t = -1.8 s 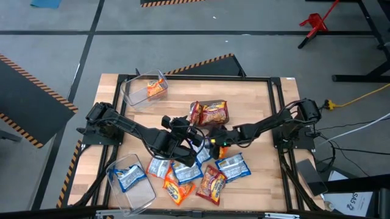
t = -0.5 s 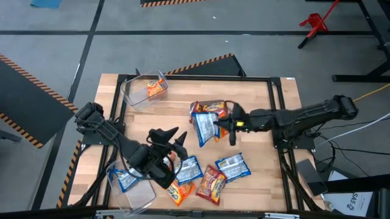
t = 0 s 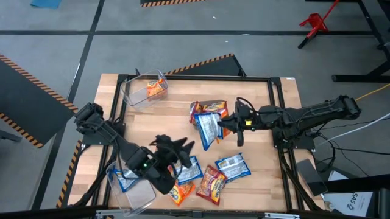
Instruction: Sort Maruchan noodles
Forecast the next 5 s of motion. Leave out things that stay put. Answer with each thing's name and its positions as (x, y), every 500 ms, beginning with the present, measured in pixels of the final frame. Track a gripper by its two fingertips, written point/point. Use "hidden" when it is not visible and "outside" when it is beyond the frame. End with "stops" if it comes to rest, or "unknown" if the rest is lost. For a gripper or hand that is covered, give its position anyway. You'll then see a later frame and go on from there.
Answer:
blue noodle packet: (208, 130) (211, 125) (214, 120) (214, 120) (215, 120) (214, 120) (213, 120) (197, 136) (173, 163) (149, 189) (136, 196)
orange noodle packet: (217, 130) (220, 123) (223, 119) (223, 118) (223, 118) (222, 118) (219, 121) (217, 126) (214, 131) (211, 136) (210, 137)
robot's left gripper: (188, 138)/(195, 141) (208, 130)/(214, 136) (196, 121)/(203, 126) (198, 114)/(203, 119) (206, 113)/(208, 118) (209, 113)/(211, 118) (209, 115)/(210, 116) (209, 120)/(209, 121) (179, 148)/(179, 148) (151, 190)/(151, 190) (137, 192)/(138, 192)
robot's right gripper: (216, 123)/(216, 123) (218, 122)/(218, 122) (222, 117)/(222, 117) (223, 117)/(223, 117) (223, 115)/(223, 115) (221, 116)/(221, 116) (220, 118)/(220, 117) (222, 127)/(223, 120) (224, 127)/(225, 120) (224, 125)/(225, 118) (224, 124)/(226, 117)

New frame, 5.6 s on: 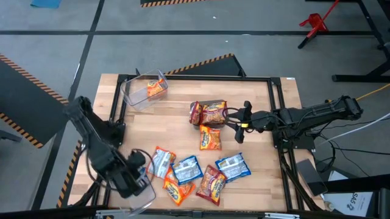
blue noodle packet: (129, 187) (135, 192) (137, 192) stops
blue noodle packet: (187, 170) (187, 170) (187, 170) (187, 170) (187, 170) (187, 170) (187, 170) (188, 170) (188, 169) (190, 170) (173, 176)
robot's left gripper: (136, 178)/(137, 179) (135, 182)/(136, 183) (133, 181)/(134, 184) (125, 194)/(125, 197) (156, 184)/(156, 185) (195, 162)/(196, 167) (188, 166)/(189, 174) (184, 160)/(186, 167) (184, 163)/(186, 167) (191, 164)/(191, 164) (175, 170)/(175, 170)
robot's right gripper: (224, 123)/(227, 117) (224, 124)/(226, 118) (225, 124)/(227, 118) (225, 127)/(227, 121) (225, 135)/(224, 129) (222, 155)/(219, 143) (217, 159)/(214, 147) stops

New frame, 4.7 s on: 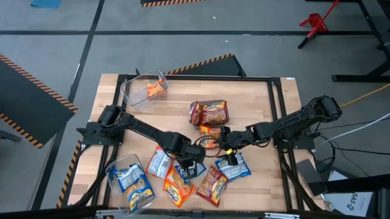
blue noodle packet: (190, 170) (163, 184) (135, 201) (124, 202) (135, 196) stops
robot's left gripper: (190, 166)/(190, 166) (166, 174)/(166, 174) (143, 196)/(143, 196) (130, 191)/(130, 191) (133, 196)/(133, 196) (135, 195)/(135, 195) (137, 195)/(137, 195) (134, 189)/(135, 191) (137, 187)/(140, 192) (155, 166)/(157, 170) (161, 157)/(163, 162)
robot's right gripper: (216, 157)/(214, 145) (216, 157)/(214, 145) (216, 157)/(214, 145) (215, 157)/(214, 144) (215, 156)/(214, 144) (215, 156)/(214, 143) (215, 156)/(214, 143) (215, 156)/(214, 143) (219, 158)/(216, 145) (240, 151)/(243, 140) (243, 157)/(249, 146)

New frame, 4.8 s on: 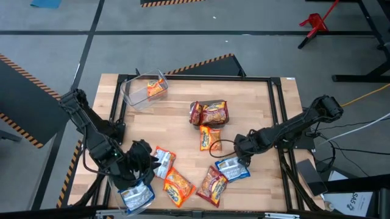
blue noodle packet: (232, 168) (232, 168) (232, 169) (231, 169) (228, 167) (224, 164) (224, 164) (224, 162) (220, 158) (212, 147) (211, 134)
robot's left gripper: (159, 160)/(162, 164) (165, 152)/(167, 156) (166, 149)/(169, 153) (167, 144)/(170, 149) (168, 138)/(171, 142) (174, 128)/(178, 134) (176, 129)/(181, 135) (180, 130)/(185, 135) (184, 131)/(189, 136) (193, 134)/(197, 140) (200, 136)/(203, 141)
robot's right gripper: (241, 156)/(245, 145) (242, 159)/(248, 150) (238, 165)/(243, 159) (238, 164)/(241, 160) (233, 155)/(233, 155) (220, 148)/(220, 148) (230, 159)/(232, 148) (229, 158)/(230, 153) (223, 153)/(223, 153) (214, 145)/(214, 145) (217, 132)/(217, 132)

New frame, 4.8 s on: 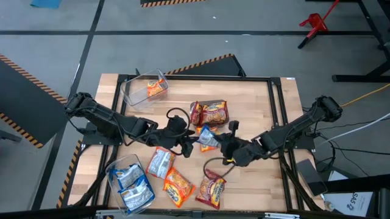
blue noodle packet: (208, 137) (215, 129) (217, 126) (215, 130) (216, 132) (216, 134) (212, 133) (205, 131) (182, 137) (151, 153) (130, 166)
robot's left gripper: (196, 133)/(199, 138) (203, 135)/(206, 138) (200, 127)/(203, 132) (203, 129)/(205, 135) (214, 137)/(215, 143) (217, 139)/(217, 143) (217, 141)/(217, 142) (208, 144)/(208, 144) (182, 145)/(182, 145) (145, 165)/(145, 165) (119, 174)/(119, 175)
robot's right gripper: (213, 136)/(213, 136) (223, 125)/(223, 125) (223, 124)/(223, 124) (218, 129)/(218, 129) (217, 130)/(217, 130) (217, 130)/(217, 130) (216, 134)/(216, 132) (227, 131)/(232, 122) (244, 121)/(252, 112) (244, 121)/(252, 112) (241, 120)/(248, 111)

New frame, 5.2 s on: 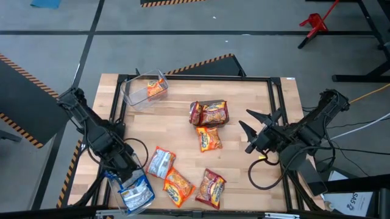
blue noodle packet: (124, 168) (122, 173) (125, 177) (126, 179) (126, 178) (127, 177) (127, 177) (127, 177) (129, 178) (130, 179) (131, 181)
robot's left gripper: (112, 173)/(112, 174) (100, 171)/(101, 172) (114, 176)/(115, 177) (113, 175)/(113, 175) (113, 173)/(113, 174) (106, 172)/(106, 173) (110, 169)/(110, 170) (112, 170)/(115, 174) (123, 185)/(127, 191) (126, 170)/(130, 174) (129, 174)/(129, 175)
robot's right gripper: (240, 120)/(246, 111) (235, 119)/(241, 109) (233, 117)/(238, 107) (233, 119)/(237, 109) (233, 120)/(238, 110) (235, 119)/(239, 109) (234, 123)/(238, 113) (233, 134)/(234, 123) stops

